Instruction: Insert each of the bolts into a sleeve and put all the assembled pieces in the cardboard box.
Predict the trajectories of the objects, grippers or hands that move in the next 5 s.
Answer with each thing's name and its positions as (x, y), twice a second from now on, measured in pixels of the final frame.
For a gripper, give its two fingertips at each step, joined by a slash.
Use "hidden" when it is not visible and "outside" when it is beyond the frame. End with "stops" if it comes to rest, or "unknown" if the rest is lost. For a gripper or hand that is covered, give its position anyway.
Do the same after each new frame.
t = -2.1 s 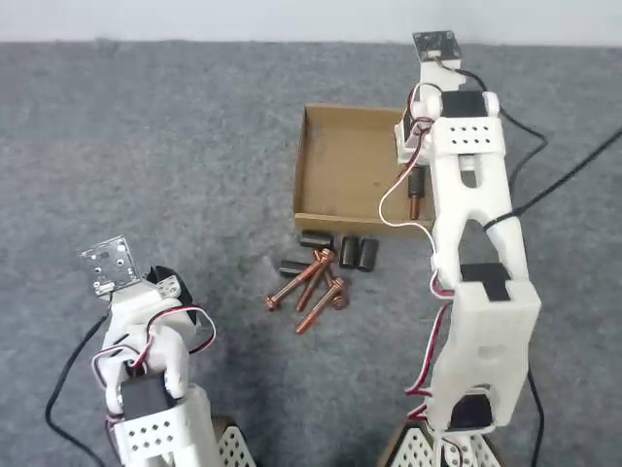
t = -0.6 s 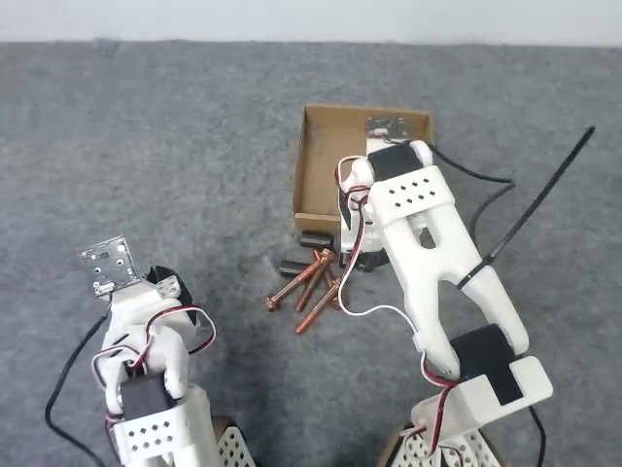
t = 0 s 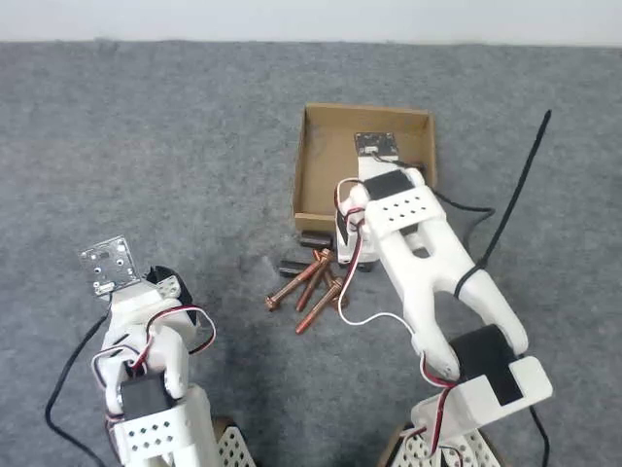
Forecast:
right gripper: (356, 246)/(383, 246) (356, 251)/(382, 250) (359, 252)/(381, 253) (362, 254)/(380, 256) (381, 260)/(399, 262) (400, 266)/(418, 268) (419, 272)/(436, 274) (420, 276)/(437, 278) (421, 278)/(438, 280) stops

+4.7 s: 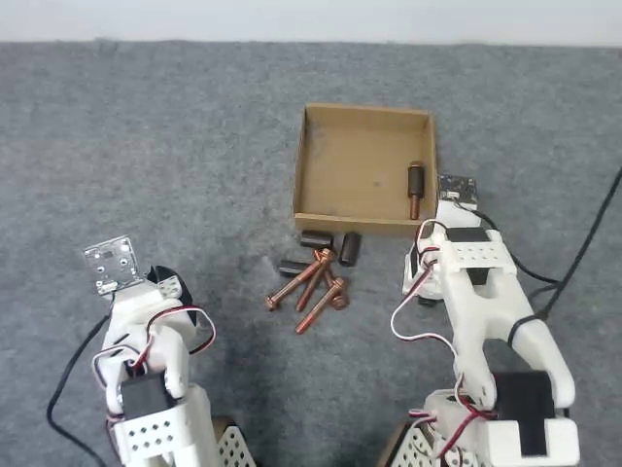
left gripper: (153, 268)/(159, 267) (153, 268)/(159, 267) (153, 268)/(159, 267) (170, 255)/(177, 255) (184, 253)/(191, 253) (237, 274)/(246, 275) (265, 294)/(279, 301) (256, 288)/(275, 298) (256, 294)/(278, 301) (271, 300)/(292, 309) (270, 295)/(286, 303)

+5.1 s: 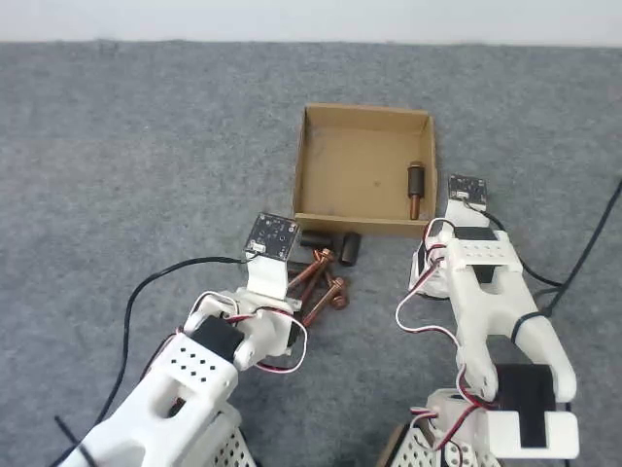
copper bolt: (294, 284) (292, 282) (287, 278) (286, 270) (286, 274) (284, 271) (276, 270) (278, 270) (284, 268) (291, 267) (290, 268)
black sleeve: (295, 269) (295, 268) (295, 267) (297, 262) (297, 262) (297, 262) (297, 262) (298, 262) (302, 260) (309, 259) (308, 259)
left gripper: (270, 295)/(285, 303) (270, 290)/(281, 298) (265, 275)/(276, 285) (262, 266)/(275, 272) (260, 271)/(275, 275) (261, 267)/(280, 267) (258, 260)/(279, 253) (263, 258)/(287, 249) (267, 258)/(293, 248) (276, 258)/(305, 248) (279, 259)/(304, 251)

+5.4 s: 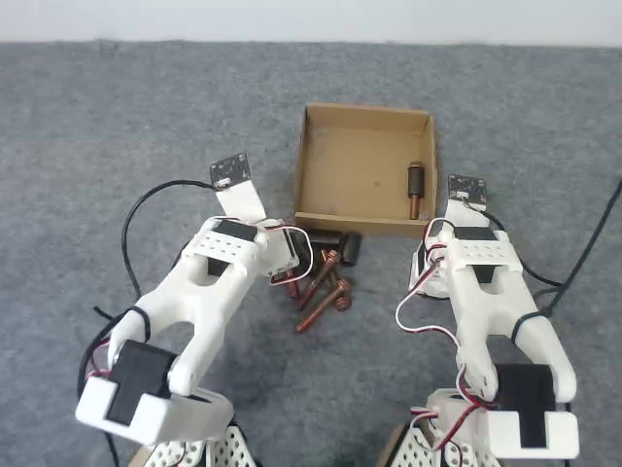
copper bolt: (289, 268) (286, 268) (274, 272) (259, 275) (257, 274) (253, 273) (236, 266) (223, 264) (211, 263) stops
left gripper: (275, 260)/(296, 253) (274, 255)/(290, 250) (264, 256)/(277, 254) (250, 259)/(262, 257) (249, 258)/(260, 256) (244, 257)/(255, 254) (225, 252)/(236, 248) (211, 251)/(222, 246) (197, 250)/(208, 244) stops
right gripper: (428, 278)/(445, 280) (428, 278)/(445, 280) (428, 278)/(445, 280) (428, 278)/(445, 280) (428, 278)/(445, 280) (428, 278)/(445, 280) (426, 273)/(443, 275) (418, 250)/(435, 252) (409, 226)/(427, 228) (382, 191)/(402, 193) (356, 157)/(377, 158)

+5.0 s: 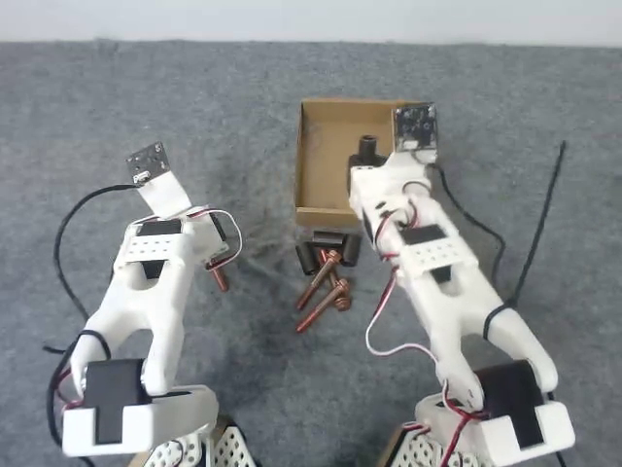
black sleeve: (367, 150) (360, 156) (352, 162) (338, 197) (321, 239) (300, 257) stops
copper bolt: (211, 263) (211, 263) (211, 263) (211, 263) (211, 263) (214, 251) (233, 221) (257, 208) (280, 195) (285, 201) (281, 207)
left gripper: (197, 250)/(208, 244) (197, 250)/(208, 244) (197, 250)/(208, 244) (197, 250)/(208, 244) (197, 250)/(208, 244) (201, 237)/(212, 232) (222, 205)/(233, 200) (247, 198)/(260, 196) (273, 190)/(286, 192) (278, 197)/(292, 200) (273, 204)/(288, 206)
right gripper: (356, 157)/(377, 158) (349, 162)/(370, 160) (342, 167)/(362, 163) (327, 202)/(347, 196) (311, 244)/(331, 237) (292, 264)/(310, 253) stops

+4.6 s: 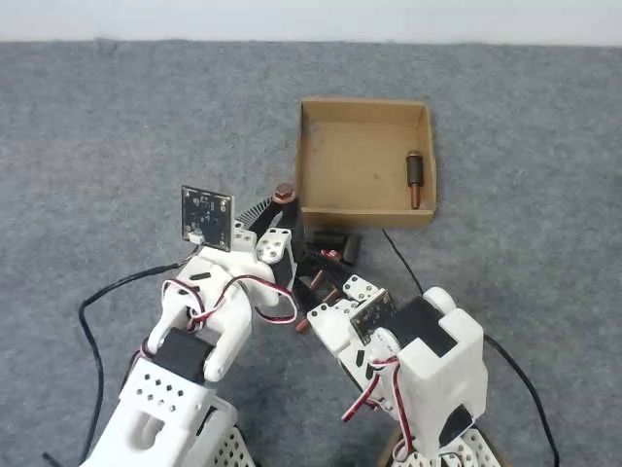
copper bolt: (285, 202) (280, 207) (277, 210) (285, 219) (288, 229) (293, 239) (295, 244) (296, 245) hidden hidden hidden
left gripper: (278, 198)/(292, 201) (272, 204)/(287, 206) (270, 207)/(284, 209) (279, 216)/(292, 219) (282, 227)/(295, 230) (286, 237)/(299, 241) (287, 241)/(304, 245) (284, 238)/(311, 242) (275, 230)/(313, 237) (255, 235)/(288, 241) (230, 245)/(252, 248)

